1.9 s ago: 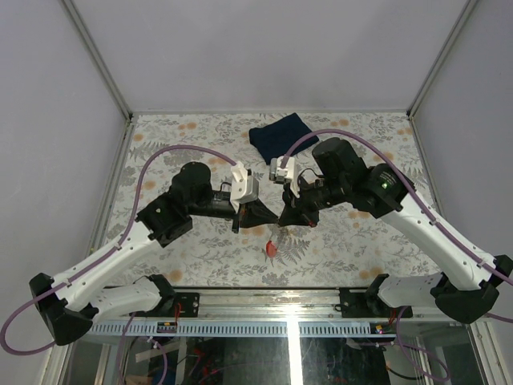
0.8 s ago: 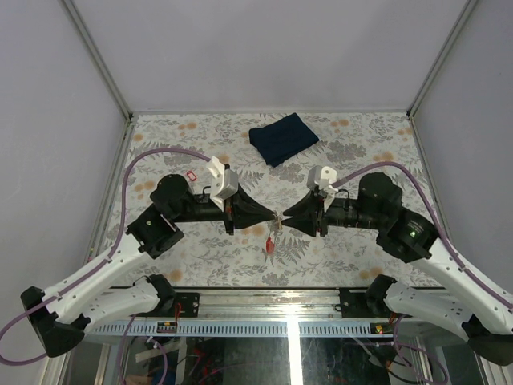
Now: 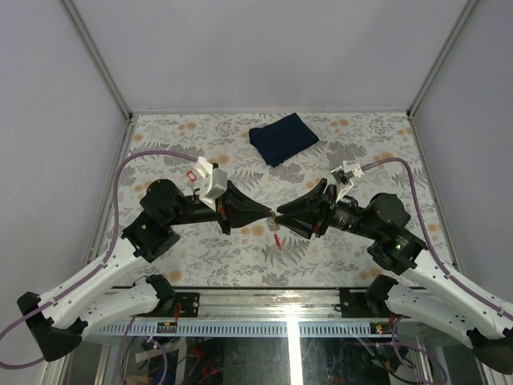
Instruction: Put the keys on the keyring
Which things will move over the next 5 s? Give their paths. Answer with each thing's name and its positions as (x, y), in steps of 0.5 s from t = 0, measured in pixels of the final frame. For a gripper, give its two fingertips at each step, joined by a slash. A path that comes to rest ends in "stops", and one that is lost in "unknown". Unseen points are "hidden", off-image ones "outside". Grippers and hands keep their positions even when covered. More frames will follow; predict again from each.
metal keyring holder with red grip: (275, 230) (272, 231) (270, 234) (266, 234) (267, 231) (268, 236) (268, 238) (268, 238) (268, 238) (272, 234) (278, 229)
robot's left gripper: (273, 211)/(273, 212) (273, 210)/(273, 211) (273, 209)/(273, 210) (273, 209)/(273, 210) (273, 210)/(273, 211) (273, 214)/(273, 215) (274, 215)/(274, 216) (274, 215)/(274, 216) (274, 215)/(274, 216) (274, 212)/(274, 218) (264, 204)/(266, 216)
robot's right gripper: (276, 217)/(278, 208) (277, 212)/(277, 211) (277, 211)/(277, 211) (275, 211)/(275, 211) (280, 215)/(282, 208) (281, 219)/(283, 207) (277, 219)/(277, 211) (273, 220)/(273, 214) (272, 220)/(272, 216) (272, 220)/(272, 220) (283, 209)/(283, 209)

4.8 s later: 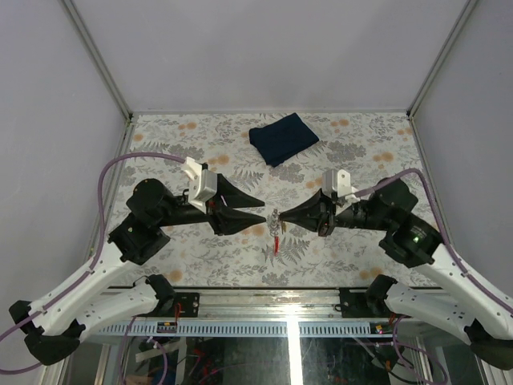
metal keyring holder with red grip: (275, 231) (278, 230) (273, 236) (280, 249) (274, 253) (268, 246) (266, 247) (272, 251) (271, 248) (267, 234) (266, 229)
key with yellow tag: (283, 225) (286, 224) (285, 230) (288, 238) (283, 241) (278, 240) (277, 242) (277, 241) (277, 236) (269, 227) (267, 219)
robot's left gripper: (266, 204)/(267, 217) (258, 203)/(261, 216) (248, 211)/(251, 223) (254, 214)/(257, 226) (266, 222)/(268, 233) (272, 229)/(272, 239) (274, 232)/(274, 234) (274, 231)/(274, 235) (274, 227)/(274, 228) (266, 217)/(266, 218) (260, 206)/(260, 207)
robot's right gripper: (280, 215)/(280, 215) (289, 217)/(289, 217) (282, 221)/(282, 221) (283, 230)/(283, 230) (278, 233)/(278, 233) (274, 232)/(274, 232) (274, 232)/(274, 232) (275, 232)/(275, 232) (275, 228)/(275, 225) (275, 210)/(281, 197) (267, 209)/(272, 200)

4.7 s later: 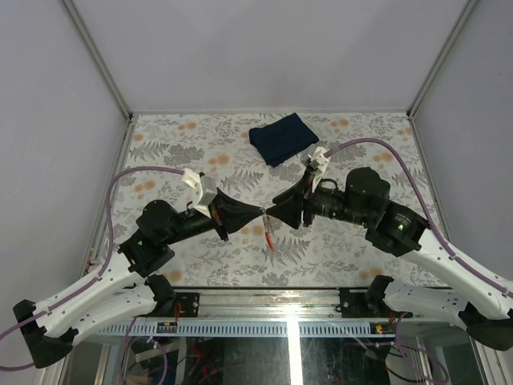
robot's right gripper: (267, 210)/(273, 200) (273, 203)/(277, 192) (270, 200)/(272, 195) (267, 203)/(267, 201) (266, 202)/(266, 202) (267, 203)/(267, 203) (268, 206)/(268, 206) (268, 207)/(270, 203) (279, 211)/(281, 198) (271, 217)/(271, 207) (268, 215)/(267, 209)

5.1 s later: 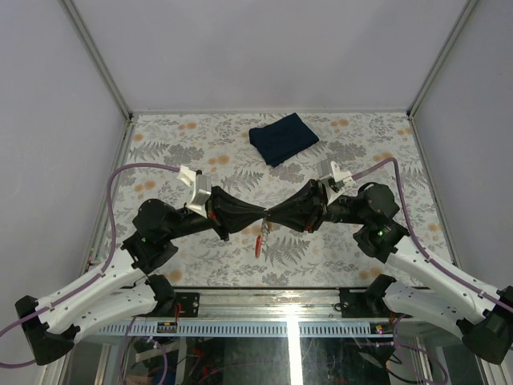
metal keyring holder with red grip: (261, 235) (261, 233) (272, 226) (283, 228) (281, 233) (278, 235) (275, 236) (271, 236) (265, 234) (255, 224) (255, 224)
key with yellow tag: (269, 225) (270, 225) (284, 221) (288, 224) (286, 230) (284, 231) (283, 230) (280, 229) (267, 220) (262, 208) (264, 208)
robot's left gripper: (268, 211)/(269, 212) (268, 208)/(268, 211) (261, 200)/(264, 212) (268, 208)/(271, 220) (278, 217)/(279, 228) (279, 221)/(280, 227) (280, 223)/(280, 224) (275, 220)/(275, 221) (265, 212)/(265, 213) (255, 195)/(255, 196) (258, 196)/(258, 197)
robot's right gripper: (267, 216)/(267, 211) (267, 212)/(267, 212) (279, 206)/(279, 206) (287, 214)/(287, 214) (282, 221)/(282, 221) (282, 222)/(282, 222) (282, 224)/(282, 224) (278, 218)/(279, 212) (283, 198)/(288, 190) (274, 195)/(277, 188) (270, 195)/(271, 190)

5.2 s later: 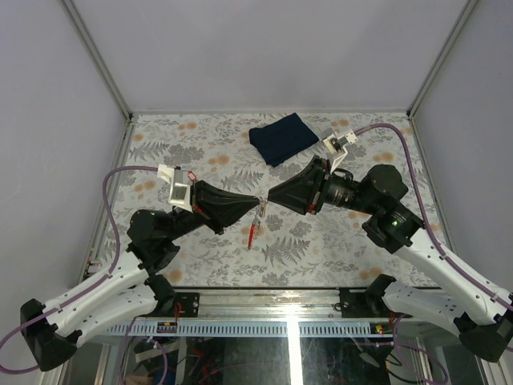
robot's right gripper: (269, 195)/(269, 191) (266, 199)/(267, 197) (265, 199)/(265, 199) (265, 200)/(265, 200) (265, 203)/(265, 203) (265, 204)/(266, 201) (274, 206)/(274, 198) (270, 208)/(270, 202) (267, 208)/(266, 203) stops

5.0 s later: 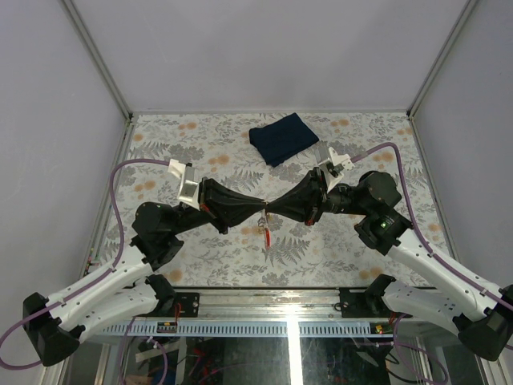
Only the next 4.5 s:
metal keyring holder with red grip: (265, 225) (272, 223) (284, 222) (293, 216) (289, 205) (283, 199) (282, 197) (280, 197) (281, 190) (277, 186)
key with yellow tag: (268, 217) (275, 214) (286, 214) (291, 215) hidden hidden hidden (284, 189) (285, 185) hidden
robot's left gripper: (266, 201)/(266, 202) (262, 197)/(263, 203) (263, 195)/(266, 207) (261, 201)/(265, 212) (259, 198)/(264, 211) (253, 189)/(263, 204) (238, 182)/(263, 200) (231, 182)/(258, 197) (259, 200)/(284, 220) (264, 200)/(291, 215)
robot's right gripper: (266, 207)/(266, 207) (273, 204)/(273, 204) (288, 204)/(288, 204) (283, 207)/(283, 207) (290, 185)/(290, 185) (283, 182)/(283, 182) (278, 185)/(278, 185) (281, 184)/(281, 184) (284, 175)/(284, 175) (280, 174)/(280, 174)

